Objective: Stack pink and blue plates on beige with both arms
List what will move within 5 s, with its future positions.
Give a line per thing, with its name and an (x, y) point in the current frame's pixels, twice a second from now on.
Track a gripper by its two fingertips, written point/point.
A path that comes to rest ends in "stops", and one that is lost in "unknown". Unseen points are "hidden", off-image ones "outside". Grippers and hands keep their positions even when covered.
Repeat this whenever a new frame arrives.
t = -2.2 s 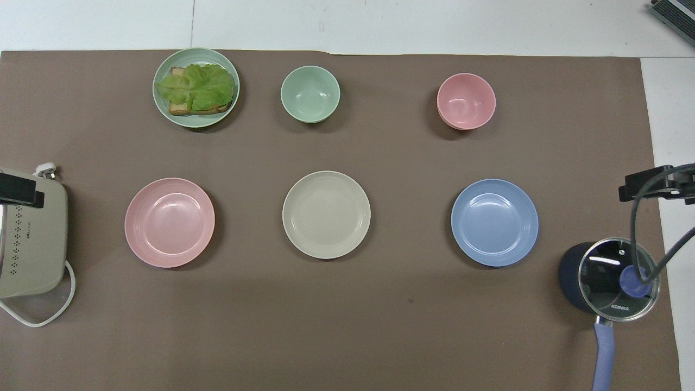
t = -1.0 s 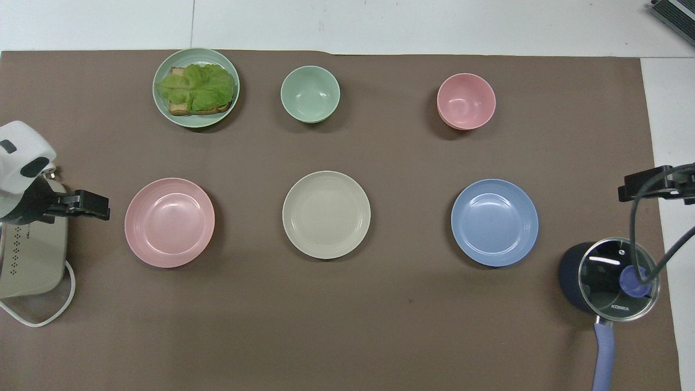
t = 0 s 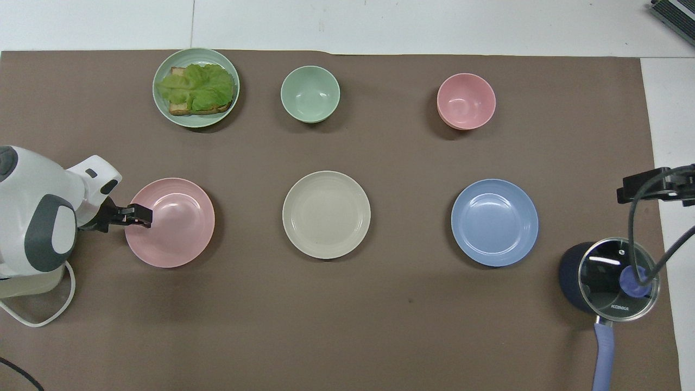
pink plate: (169, 223) (173, 224) (182, 215) (234, 198) (304, 200) (324, 211) stops
robot's left gripper: (146, 224)/(108, 228) (133, 230)/(128, 231) (133, 225)/(131, 226) (182, 211)/(181, 212) (259, 213)/(258, 214) (284, 224)/(282, 225) (287, 224)/(284, 225) (297, 213)/(268, 225) (241, 174)/(202, 190) (137, 163)/(88, 173) (87, 167)/(29, 171)
robot's right gripper: (685, 199)/(623, 196) (684, 199)/(623, 196) (685, 199)/(623, 197) (686, 200)/(624, 197) (685, 201)/(623, 198) (684, 201)/(623, 198) (684, 201)/(623, 198) (663, 192)/(606, 190) (608, 201)/(560, 199) (569, 208)/(528, 207) (550, 217)/(514, 215)

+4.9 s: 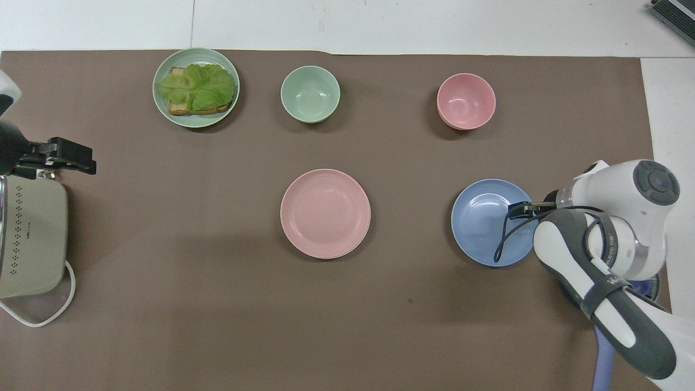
blue plate: (494, 223) (494, 223) (494, 218) (493, 214) (471, 215) (376, 207) (326, 208) (321, 215) (323, 216) (326, 216) (329, 211)
robot's right gripper: (549, 217)/(513, 215) (541, 217)/(520, 216) (534, 215)/(529, 215) (542, 206)/(539, 206) (524, 205)/(521, 205) (422, 204)/(419, 204) (373, 204)/(370, 204) (363, 210)/(361, 211) (366, 210)/(364, 210) (368, 209)/(366, 209) (372, 202)/(368, 202)

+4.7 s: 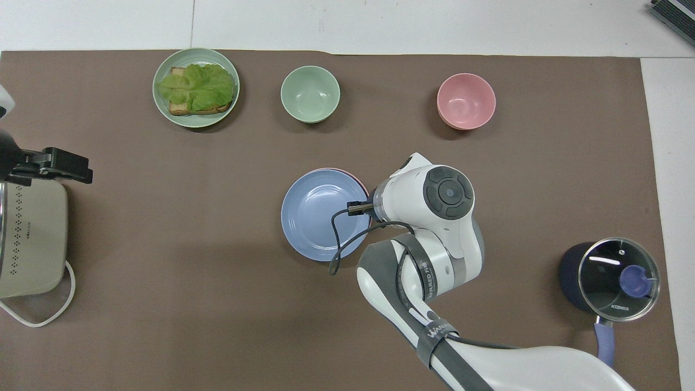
robot's right gripper: (368, 207)/(366, 207) (376, 201)/(364, 202) (410, 183)/(372, 184) (488, 170)/(444, 169) (555, 164)/(504, 161) (628, 179)/(570, 175) (665, 191)/(604, 188) (675, 195)/(613, 195) (682, 198)/(618, 199) stops

